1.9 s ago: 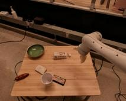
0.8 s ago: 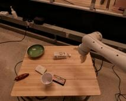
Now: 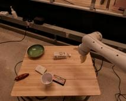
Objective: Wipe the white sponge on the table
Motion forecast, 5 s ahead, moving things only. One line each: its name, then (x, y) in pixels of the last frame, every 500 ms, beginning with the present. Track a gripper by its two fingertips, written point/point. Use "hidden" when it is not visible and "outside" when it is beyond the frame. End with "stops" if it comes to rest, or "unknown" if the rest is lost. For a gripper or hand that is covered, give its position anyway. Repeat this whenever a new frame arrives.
robot's right gripper: (81, 63)/(75, 51) (81, 63)/(74, 51) (78, 66)/(66, 59) (77, 67)/(63, 63) (78, 65)/(64, 62) (71, 56)/(58, 57) (59, 56)/(47, 61) (54, 57)/(44, 65) (54, 57)/(44, 65) (48, 57)/(41, 65) (45, 58)/(38, 67)

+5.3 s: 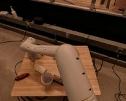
white sponge: (41, 70) (41, 70) (41, 70) (41, 70) (41, 70) (41, 71) (45, 72) (49, 70) (50, 66) (47, 64) (41, 63)
robot's right gripper: (41, 59)/(34, 69) (41, 59)/(34, 69) (41, 62)/(33, 72) (43, 66)/(35, 75) (43, 68)/(37, 74) (41, 71)/(39, 72) (45, 72)/(44, 73) (49, 70)/(48, 71) (49, 65)/(48, 66) (47, 63)/(46, 64) (41, 63)/(39, 65)

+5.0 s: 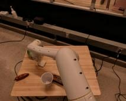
white sponge: (41, 63) (36, 66) (36, 70) (37, 73) (43, 73) (48, 71) (51, 67) (50, 63) (44, 64) (38, 66) (36, 68)
robot's right gripper: (41, 63)/(39, 65) (36, 66)/(34, 69) (36, 70)/(34, 74) (38, 73)/(36, 77) (43, 73)/(40, 77) (48, 71)/(45, 74) (51, 66)/(48, 69) (49, 62)/(47, 65) (44, 62)/(41, 65) (38, 66)/(36, 70) (36, 69)/(34, 73)

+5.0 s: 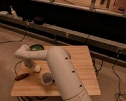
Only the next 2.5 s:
white sponge: (36, 68) (37, 71) (41, 74) (47, 73) (52, 69) (53, 64)
robot's right gripper: (36, 69)/(34, 73) (37, 70)/(35, 75) (40, 73)/(38, 78) (47, 73)/(44, 78) (52, 69)/(49, 73) (53, 63)/(50, 67)

